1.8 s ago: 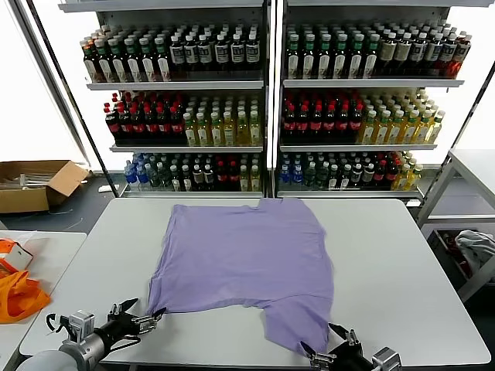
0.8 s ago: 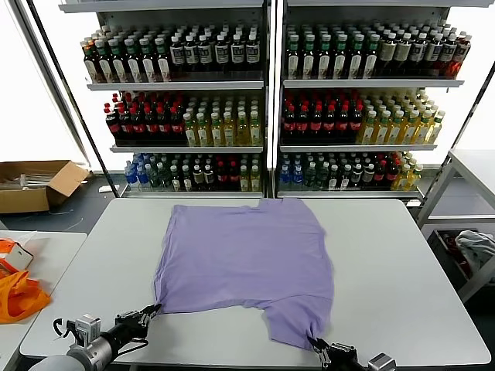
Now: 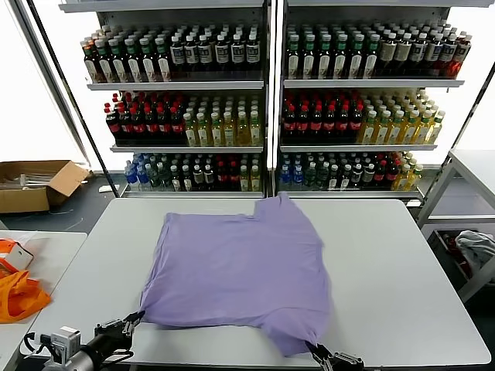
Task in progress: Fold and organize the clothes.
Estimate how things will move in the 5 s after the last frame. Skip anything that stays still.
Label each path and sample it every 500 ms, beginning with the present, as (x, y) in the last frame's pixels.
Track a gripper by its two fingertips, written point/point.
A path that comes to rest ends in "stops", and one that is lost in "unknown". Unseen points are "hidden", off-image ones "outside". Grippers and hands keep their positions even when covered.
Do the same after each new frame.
purple T-shirt: (243, 272) (241, 271) (242, 258) (242, 251) (242, 250) (242, 250) (243, 252) (245, 263) (246, 279) (245, 284) (245, 284)
robot's left gripper: (142, 311)/(143, 311) (142, 297)/(143, 297) (149, 267)/(150, 268) (153, 248)/(160, 249) (142, 263)/(165, 266) (150, 276)/(167, 277) (164, 278)/(166, 279) (161, 293)/(163, 293) (144, 307)/(154, 309) (125, 275)/(152, 281) (151, 245)/(173, 251)
robot's right gripper: (304, 344)/(302, 345) (308, 296)/(306, 297) (305, 253)/(303, 253) (304, 229)/(293, 232) (325, 258)/(298, 266) (320, 282)/(306, 285) (316, 287)/(314, 287) (327, 308)/(325, 308) (349, 305)/(336, 309) (349, 249)/(322, 258) (321, 217)/(299, 225)

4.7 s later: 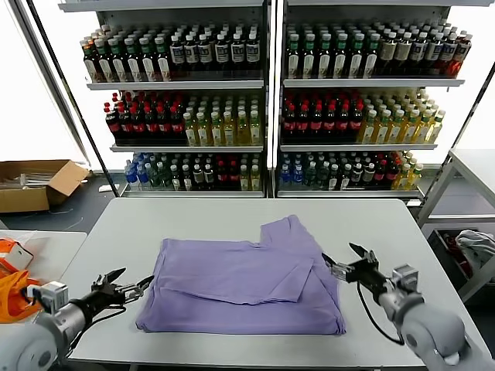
purple T-shirt: (245, 284) (245, 284) (245, 284) (245, 284) (245, 284) (243, 282) (242, 286) (243, 299) stops
robot's left gripper: (135, 263)/(160, 269) (158, 238)/(179, 244) (163, 238)/(181, 242) (174, 249)/(179, 250) (174, 244)/(176, 245) (171, 236)/(173, 236) (163, 246)/(165, 246) (160, 283)/(162, 283) (138, 282)/(156, 287) (135, 294)/(166, 293) (158, 305)/(174, 303)
robot's right gripper: (337, 233)/(313, 242) (313, 215)/(292, 222) (302, 223)/(285, 228) (293, 226)/(288, 227) (290, 217)/(289, 217) (296, 219)/(295, 219) (310, 242)/(308, 242) (325, 285)/(322, 285) (366, 273)/(345, 276) (387, 270)/(358, 273) (393, 267)/(366, 268)

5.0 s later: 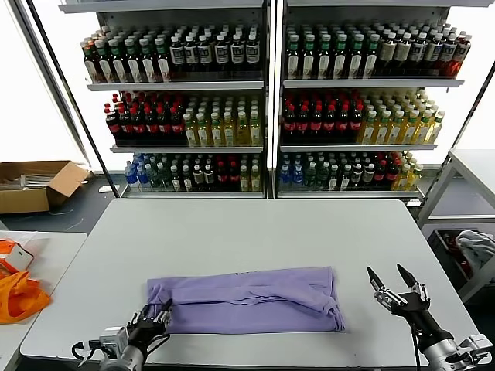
purple T-shirt: (245, 302) (212, 295) (180, 288) (147, 281) (174, 289) (177, 294) (177, 294) (177, 294) (177, 294) (167, 289) (154, 283)
robot's left gripper: (158, 305)/(174, 303) (156, 299)/(158, 299) (77, 255)/(79, 255) (98, 230)/(100, 230) (173, 263)/(175, 264) (199, 286)/(209, 288) (157, 258)/(185, 263) (124, 266)/(153, 267) (133, 274)/(155, 275) (148, 275)/(153, 275) (115, 260)/(117, 260)
robot's right gripper: (393, 267)/(366, 268) (394, 265)/(367, 266) (392, 262)/(365, 263) (392, 262)/(365, 263) (390, 261)/(363, 263) (387, 261)/(360, 263) (385, 263)/(358, 264) (384, 262)/(357, 264) (385, 262)/(358, 264) stops

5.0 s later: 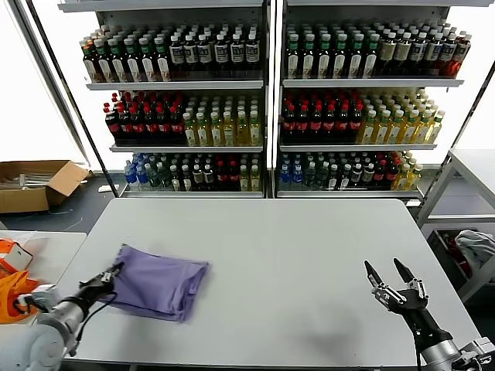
purple T-shirt: (154, 283) (128, 277) (102, 271) (166, 283) (208, 291) (214, 293) (211, 293) (218, 295) (256, 290) (284, 286) (284, 287)
robot's left gripper: (115, 260)/(117, 260) (37, 239)/(40, 239) (94, 241)/(96, 241) (205, 266)/(207, 266) (236, 260)/(243, 256) (195, 243)/(211, 231) (173, 233)/(190, 220) (163, 231)/(180, 218) (160, 233)/(176, 219) (162, 236)/(178, 223) (161, 239)/(179, 227)
robot's right gripper: (389, 261)/(361, 263) (384, 261)/(357, 263) (381, 264)/(354, 266) (370, 270)/(342, 274) (334, 273)/(307, 278) (281, 288)/(255, 291) (258, 303)/(240, 305) (256, 303)/(253, 304) (307, 290)/(305, 291) (346, 263)/(331, 267) (329, 252)/(300, 259)

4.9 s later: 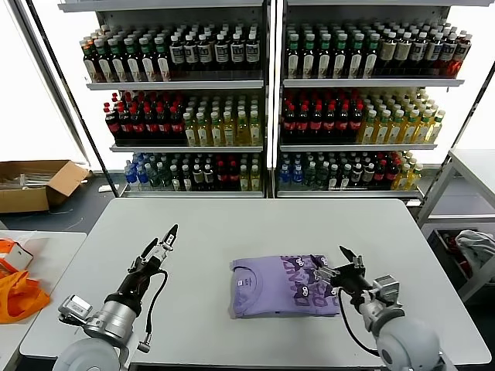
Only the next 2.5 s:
robot's left gripper: (160, 238)/(178, 226) (160, 243)/(178, 231) (157, 244)/(176, 232) (143, 239)/(166, 230) (123, 238)/(151, 234) (115, 238)/(144, 235)
robot's right gripper: (337, 250)/(309, 258) (300, 267)/(272, 276) (299, 267)/(271, 277) (351, 239)/(320, 244) (391, 248)/(359, 252) (404, 254)/(370, 259)

